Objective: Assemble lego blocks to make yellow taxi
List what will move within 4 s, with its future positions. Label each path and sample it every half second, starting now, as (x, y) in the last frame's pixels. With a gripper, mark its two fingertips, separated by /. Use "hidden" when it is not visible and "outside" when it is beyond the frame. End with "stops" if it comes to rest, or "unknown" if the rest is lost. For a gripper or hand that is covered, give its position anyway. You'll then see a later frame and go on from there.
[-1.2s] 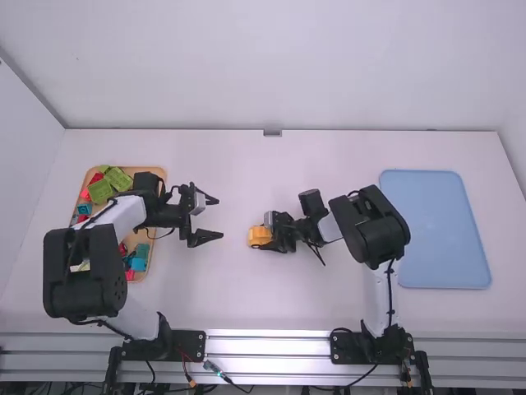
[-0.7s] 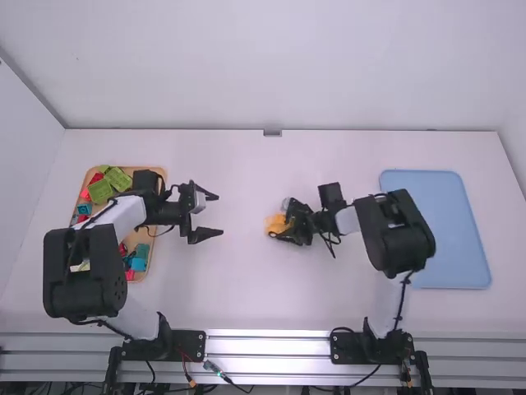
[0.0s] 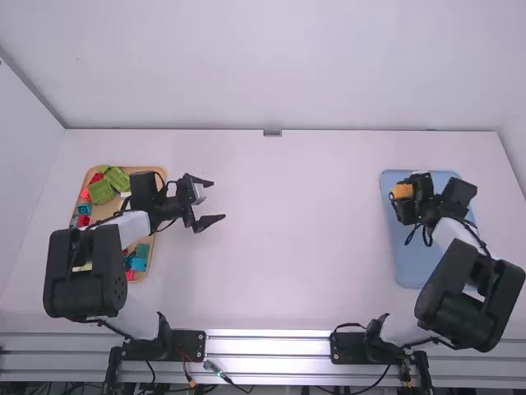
yellow lego taxi: (405, 193) (421, 225) (419, 237) (419, 237) hidden (419, 237) stops
robot's left gripper: (215, 185)/(225, 215) (207, 181)/(224, 205) (202, 185)/(222, 200) (200, 175)/(230, 185) (173, 167)/(202, 170) (166, 189)/(186, 190) (172, 221)/(180, 222) (178, 242)/(178, 242) (174, 231)/(174, 231)
robot's right gripper: (393, 200)/(410, 196) (409, 217)/(439, 222) (404, 215)/(438, 222) (383, 189)/(420, 191) (358, 183)/(389, 183) (366, 186)/(387, 186) (370, 218)/(377, 218) (368, 239)/(368, 239) (374, 230)/(374, 230)

